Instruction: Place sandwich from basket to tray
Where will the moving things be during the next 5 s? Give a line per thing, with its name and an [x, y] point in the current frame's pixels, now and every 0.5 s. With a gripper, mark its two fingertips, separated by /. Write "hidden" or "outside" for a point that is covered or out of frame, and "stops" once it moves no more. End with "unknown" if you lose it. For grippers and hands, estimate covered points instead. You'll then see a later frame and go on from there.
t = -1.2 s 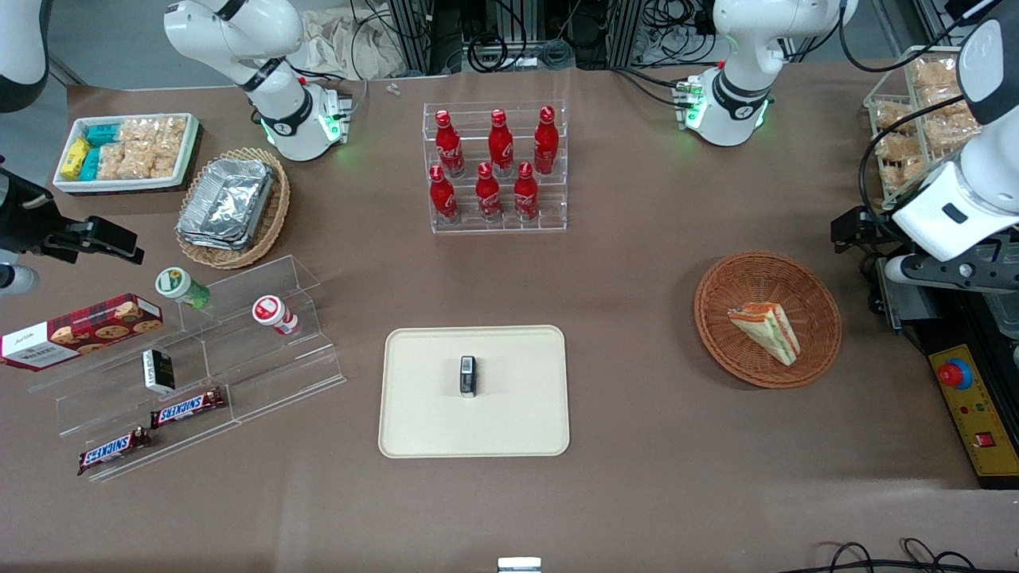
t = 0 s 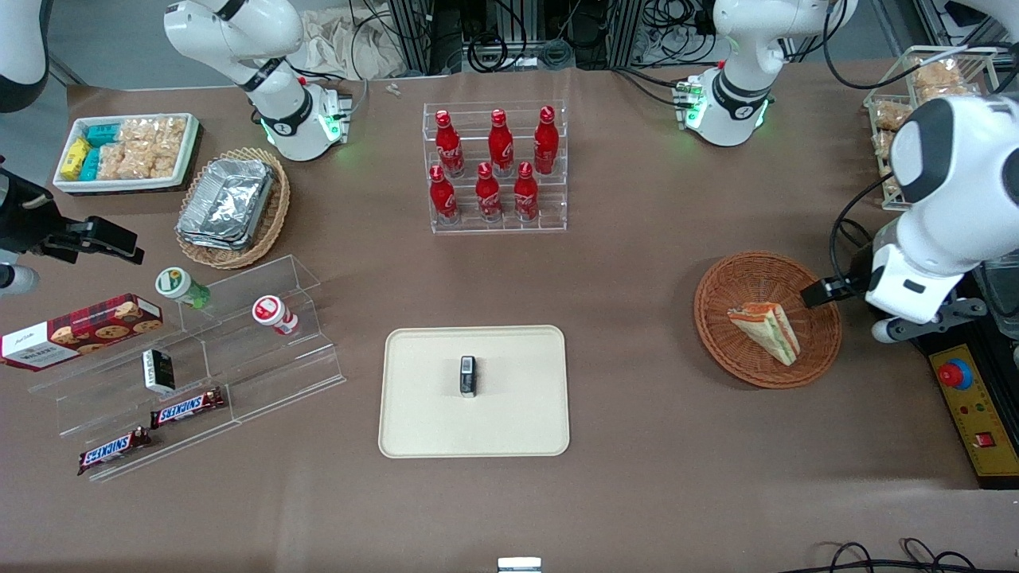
triangular sandwich: [769, 329] [769, 329] [769, 329] [769, 329] [769, 329] [769, 329] [769, 329] [796, 322] [829, 312] [768, 324] [631, 351]
gripper: [809, 305]/[861, 289] [783, 325]/[819, 297] [767, 322]/[799, 294] [764, 324]/[795, 296] [758, 333]/[787, 305] [754, 338]/[780, 308] [755, 333]/[766, 320] [779, 323]/[787, 314] [835, 302]/[842, 296] [778, 301]/[786, 297] [618, 327]/[627, 326]

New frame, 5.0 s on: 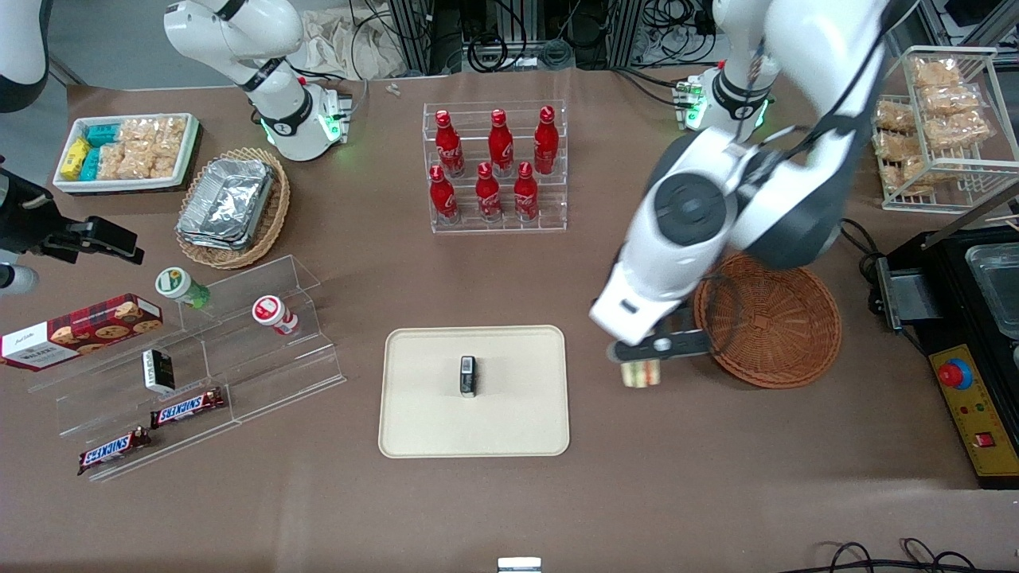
triangular sandwich: [640, 349] [575, 372] [554, 378] [548, 379] stops
gripper: [628, 325]/[637, 324] [556, 359]/[564, 358] [547, 360]/[555, 359] [543, 365]/[551, 365] [531, 367]/[560, 366] [524, 368]/[567, 366] [531, 365]/[578, 357] [625, 329]/[675, 317] [747, 278]/[804, 271] [831, 265]/[894, 261] [839, 278]/[903, 277]

